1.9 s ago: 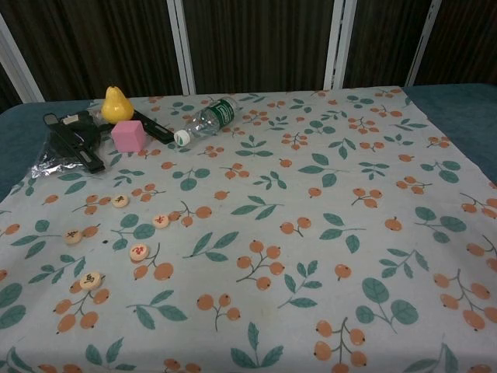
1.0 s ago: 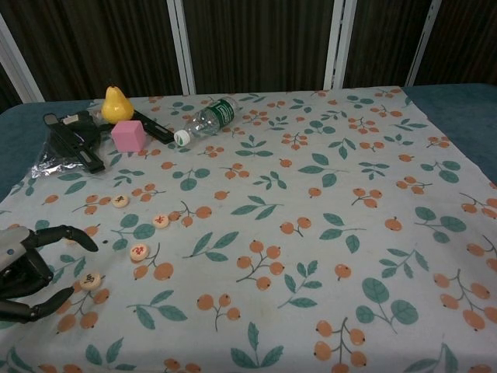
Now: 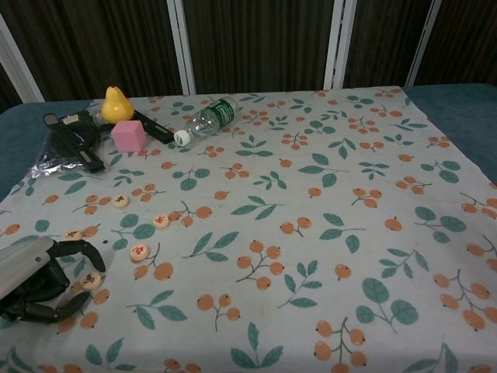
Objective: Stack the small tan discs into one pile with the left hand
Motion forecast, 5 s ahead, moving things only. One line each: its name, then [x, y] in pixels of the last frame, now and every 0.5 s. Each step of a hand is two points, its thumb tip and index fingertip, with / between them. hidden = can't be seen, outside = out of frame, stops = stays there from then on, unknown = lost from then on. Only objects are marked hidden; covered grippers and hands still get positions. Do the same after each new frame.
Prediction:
tan disc with black character: [91, 281] [92, 281] [75, 242] [67, 228] [69, 231] [71, 232] [71, 232] hidden hidden hidden hidden
tan disc with red character: [139, 252] [139, 252] [139, 252] [139, 252] [139, 252] [139, 252] [139, 252] [139, 252] [139, 252] [140, 252] [133, 244]
left robot hand: [89, 294]/[104, 271] [91, 292]/[103, 274] [78, 253]/[86, 235] [68, 238]/[76, 222] [71, 239]/[78, 225] [71, 241]/[82, 220] [95, 249]/[109, 221] [127, 264]/[138, 239] [138, 263]/[148, 239] [139, 262]/[148, 244] [133, 253]/[141, 237]

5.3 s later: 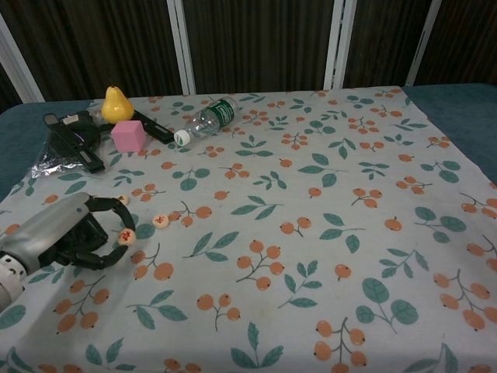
tan disc with red character: [127, 237] [79, 220] [72, 224] [70, 225] [70, 226] [71, 228] [71, 228] hidden hidden hidden hidden
tan disc with red character: [161, 221] [161, 221] [161, 221] [161, 221] [161, 221] [161, 221] [161, 221] [161, 221] [161, 221] [161, 221] [151, 210]
left robot hand: [127, 246]/[134, 230] [81, 227]/[88, 212] [75, 232]/[81, 217] [71, 233]/[78, 219] [71, 234]/[79, 218] [71, 235]/[80, 216] [95, 223]/[105, 199] [163, 220]/[170, 198] [163, 226]/[168, 209] [162, 229]/[165, 214] [151, 218]/[156, 204]

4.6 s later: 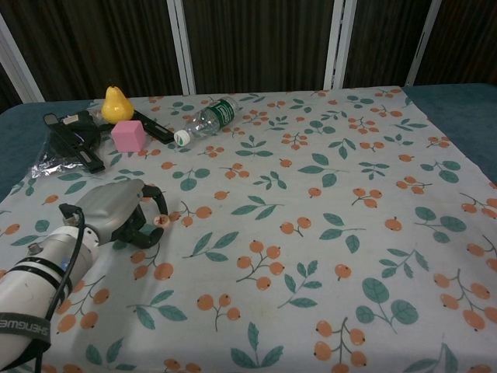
tan disc with red character: [162, 221] [147, 206] [106, 204] [77, 214] [68, 220] stops
left robot hand: [162, 229]/[165, 215] [147, 214]/[152, 200] [105, 213]/[112, 198] [76, 221]/[84, 207] [67, 227]/[76, 214] [66, 230]/[74, 216] [65, 230]/[75, 216] [81, 198]/[90, 179] [108, 178]/[115, 159] [125, 192]/[130, 176] [124, 203]/[129, 188]

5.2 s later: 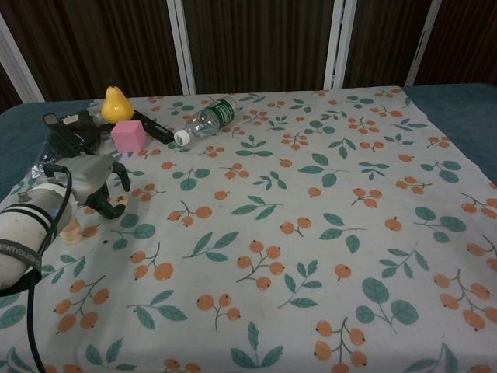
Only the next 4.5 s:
tan disc with black character: [120, 201] [120, 201] [121, 200] [120, 192] [101, 186] [73, 208] [64, 212] [61, 214] stops
left robot hand: [123, 206]/[128, 191] [122, 207]/[126, 194] [122, 206]/[126, 194] [121, 199]/[125, 186] [102, 194]/[108, 179] [73, 216]/[82, 201] [63, 220]/[72, 205] [59, 221]/[69, 207] [58, 219]/[71, 201] [57, 211]/[72, 189]

